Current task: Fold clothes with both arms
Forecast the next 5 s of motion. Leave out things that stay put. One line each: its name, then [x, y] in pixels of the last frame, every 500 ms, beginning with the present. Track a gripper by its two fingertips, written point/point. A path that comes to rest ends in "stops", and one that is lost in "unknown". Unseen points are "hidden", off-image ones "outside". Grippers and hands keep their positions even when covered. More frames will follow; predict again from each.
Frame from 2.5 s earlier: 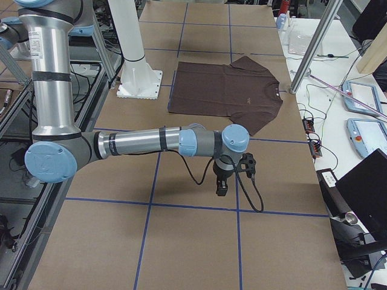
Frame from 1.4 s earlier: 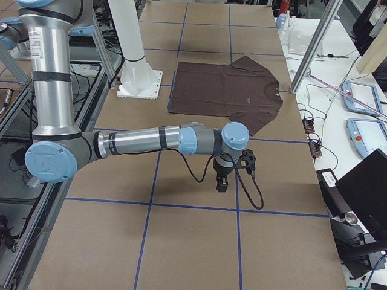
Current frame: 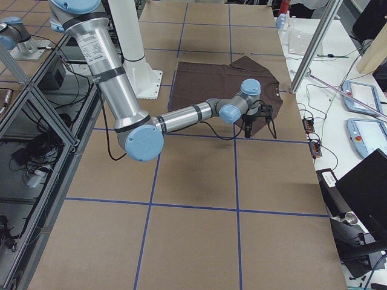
robot's left gripper: outside outside outside outside outside outside outside outside outside outside [224, 15]/[224, 17]
robot's right gripper: [249, 125]/[248, 137] [254, 125]/[251, 136] [254, 127]/[250, 136] [254, 129]/[250, 137] [253, 131]/[251, 137] [253, 132]/[253, 132] [253, 117]/[253, 117] [256, 110]/[256, 111] [256, 103]/[256, 103] [256, 92]/[253, 100] [254, 91]/[250, 103]

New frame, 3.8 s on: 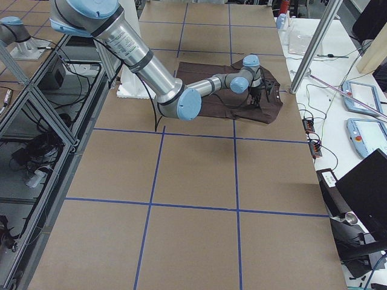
robot's left gripper: outside outside [221, 8]/[220, 10] [226, 24]/[227, 27] [230, 33]/[231, 37] [238, 44]/[240, 50] [241, 52]/[243, 59] [244, 56]/[245, 62] [244, 57]/[246, 61] [247, 57]/[247, 58] [251, 56]/[251, 56]
robot's right gripper: [257, 107]/[257, 108] [255, 96]/[254, 100] [257, 90]/[253, 101] [250, 92]/[246, 105] [248, 93]/[244, 107] [250, 96]/[247, 111] [249, 99]/[246, 113] stops

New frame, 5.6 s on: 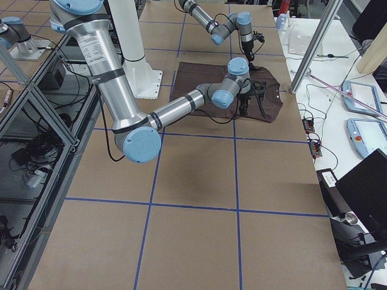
robot's left gripper: [250, 65]/[250, 65] [251, 67]/[251, 67] [252, 68]/[252, 68] [250, 66]/[253, 69] [236, 65]/[238, 69] [217, 68]/[219, 72] [208, 61]/[209, 63] stops
robot's right gripper: [249, 100]/[246, 114] [248, 100]/[245, 114] [248, 100]/[245, 114] [247, 99]/[244, 114] [232, 92]/[228, 106] [196, 93]/[190, 104] [180, 101]/[173, 109] [174, 105]/[167, 113] [172, 107]/[166, 114] [169, 111]/[168, 113] [167, 111]/[167, 111]

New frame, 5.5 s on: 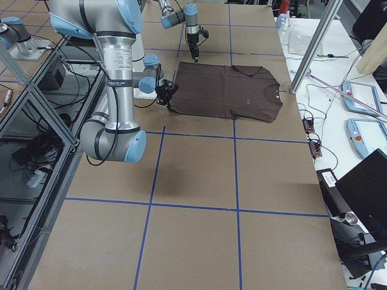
dark brown T-shirt: [226, 92] [226, 92] [226, 92] [226, 92] [226, 91] [223, 91] [220, 90] [220, 89] [228, 90] [235, 90] [237, 90]
robot's left gripper: [194, 60]/[196, 63] [185, 59]/[187, 63] [181, 61]/[183, 64] [180, 61]/[182, 65] [180, 62]/[181, 63] [177, 60]/[177, 60] [168, 54]/[168, 54] [183, 50]/[183, 50] [213, 49]/[213, 49] [231, 50]/[231, 50] [242, 54]/[242, 54]
robot's right gripper: [169, 108]/[169, 108] [171, 106]/[171, 106] [171, 106]/[171, 106] [171, 106]/[171, 106] [171, 106]/[171, 106] [169, 104]/[168, 105] [160, 98]/[160, 98] [181, 96]/[181, 96] [214, 98]/[214, 98] [241, 104]/[241, 104] [254, 108]/[254, 108]

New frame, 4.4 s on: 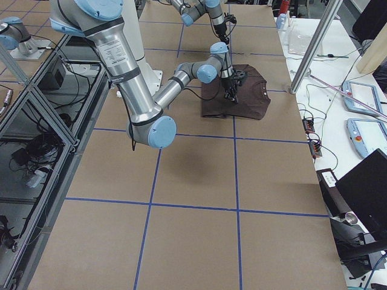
robot's left gripper: [227, 49]/[227, 50] [239, 53]/[239, 53] [244, 56]/[244, 56] stops
robot's right gripper: [235, 103]/[235, 103] [252, 107]/[252, 107] [258, 108]/[258, 109] [259, 110]/[259, 110] [259, 108]/[257, 111] [249, 105]/[247, 110] [235, 106]/[232, 112] [220, 109]/[216, 115] [217, 113]/[213, 119] [215, 116]/[215, 117] [207, 108]/[207, 108]

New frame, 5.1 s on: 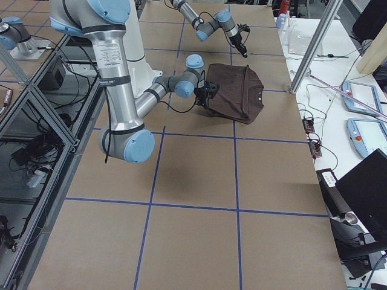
dark brown T-shirt: [233, 92] [219, 96] [204, 100] [201, 101] [201, 101] [201, 101] [201, 101] [201, 101] [201, 101] [204, 99] [215, 91]
robot's left gripper: [244, 57]/[246, 57] [243, 56]/[245, 57] [236, 57]/[237, 58] [214, 63]/[216, 63] [203, 67]/[207, 69] [202, 69]/[206, 71] [202, 69]/[206, 71] [202, 69]/[205, 71] [204, 70]/[204, 70] [207, 64]/[207, 64] [230, 58]/[230, 58]
robot's right gripper: [204, 106]/[204, 106] [166, 97]/[166, 97] [167, 91]/[164, 96] [193, 81]/[184, 93] [200, 84]/[191, 96] [201, 85]/[192, 97] stops

